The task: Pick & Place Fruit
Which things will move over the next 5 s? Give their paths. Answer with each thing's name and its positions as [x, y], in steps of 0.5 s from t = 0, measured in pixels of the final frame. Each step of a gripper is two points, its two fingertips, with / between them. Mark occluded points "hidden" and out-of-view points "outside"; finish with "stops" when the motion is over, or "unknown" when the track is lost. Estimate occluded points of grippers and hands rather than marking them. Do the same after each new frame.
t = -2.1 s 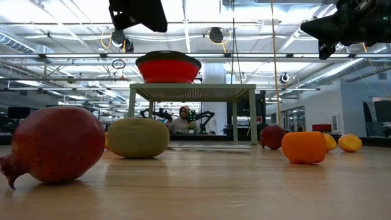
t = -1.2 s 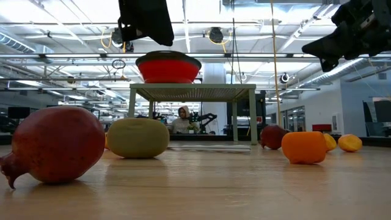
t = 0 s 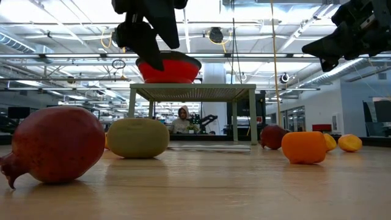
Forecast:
brown kiwi: [138, 138] [138, 138] [138, 138] [138, 138] [138, 137] [143, 126] [183, 2] hidden hidden hidden hidden
robot's left gripper: [164, 70]/[176, 49] [166, 69]/[175, 48] [159, 111]/[164, 108] [151, 137]/[153, 144] [131, 147]/[130, 155] [135, 138]/[138, 141] [185, 24]/[197, 5] outside outside outside outside

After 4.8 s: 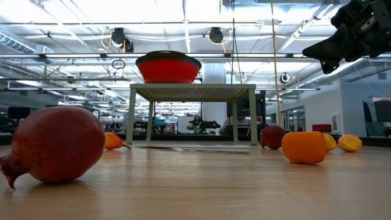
brown kiwi: hidden hidden [157, 9] [137, 27] [141, 20] [161, 17] [169, 37] [162, 47] [159, 54] hidden hidden
robot's left gripper: outside outside [158, 26]/[168, 9] [129, 55]/[134, 52] [132, 31]/[137, 25] [165, 16]/[169, 16] [167, 48]/[171, 48] [159, 56]/[164, 54] [156, 62]/[163, 57] [152, 64]/[159, 59] [152, 61]/[160, 55]
robot's right gripper: [303, 53]/[303, 53] [303, 54]/[303, 54] [299, 57]/[299, 57] [297, 61]/[297, 61] [298, 66]/[298, 66] stops

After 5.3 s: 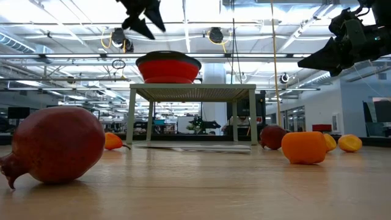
robot's left gripper: [153, 40]/[163, 32] [164, 14]/[171, 3] outside outside [187, 8]/[187, 8] [183, 15]/[183, 15] [157, 9]/[157, 9] [116, 13]/[116, 12] [94, 24]/[93, 23] [81, 26]/[80, 25] [72, 19]/[71, 19]
robot's right gripper: [298, 66]/[298, 66] [298, 65]/[298, 65] [298, 65]/[298, 65] [304, 62]/[304, 62] [295, 56]/[295, 56] [282, 54]/[282, 54] [270, 43]/[270, 43] [254, 39]/[254, 39] [252, 48]/[252, 48] [242, 48]/[241, 49] [253, 69]/[252, 70]

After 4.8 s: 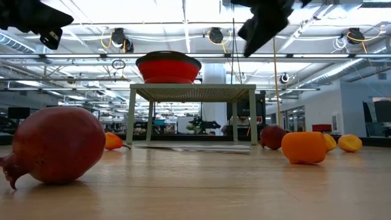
dark red pomegranate: [273, 137] [273, 137] [273, 137] [273, 137] [273, 137] [273, 137] [273, 137] [273, 137] [273, 136] [271, 127] [268, 117]
robot's left gripper: [73, 21]/[72, 20] [71, 21]/[70, 20] [73, 41]/[72, 40] [81, 52]/[80, 51] [86, 60]/[85, 58] [84, 67]/[83, 66] [83, 69]/[82, 68] [81, 75]/[80, 74] stops
robot's right gripper: [246, 58]/[245, 59] [259, 77]/[255, 79] [259, 77]/[251, 83] [259, 85]/[252, 88] [261, 83]/[251, 89] [266, 102]/[254, 105] [275, 122]/[260, 123] [292, 142]/[275, 139] [281, 147]/[266, 141] [279, 146]/[268, 142] [280, 141]/[272, 139]

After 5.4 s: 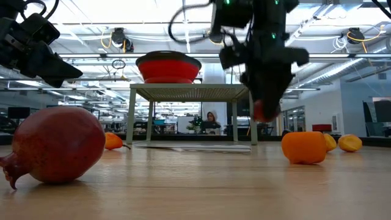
dark red pomegranate: [266, 110] [235, 64] [176, 5] hidden [197, 23] [218, 37] [252, 24] hidden hidden [297, 0] hidden
robot's right gripper: [269, 117]/[262, 117] [233, 66]/[226, 72] outside/[167, 10] outside [186, 14]/[184, 28] [209, 36]/[205, 48] [246, 15]/[241, 31] outside outside outside/[285, 7] outside

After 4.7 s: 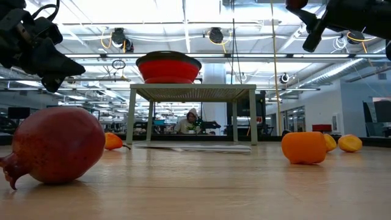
dark red pomegranate: [297, 0] hidden hidden hidden [281, 21] [266, 23] [254, 13] [229, 14] [206, 14] [198, 18] [198, 21]
robot's left gripper: [84, 71]/[83, 69] [84, 71]/[83, 69] [84, 71]/[83, 69] [84, 71]/[83, 69] [84, 71]/[83, 69] [84, 71]/[83, 69] [84, 71]/[84, 70] [87, 72]/[86, 71] [87, 72]/[86, 71] [87, 72]/[87, 71] [91, 54]/[91, 52]
robot's right gripper: outside/[286, 7] outside outside outside [276, 16]/[269, 25] [259, 21]/[257, 23] [246, 13]/[249, 13] [218, 7]/[223, 7] [198, 12]/[204, 14] [190, 14]/[195, 18] [190, 16]/[195, 21]

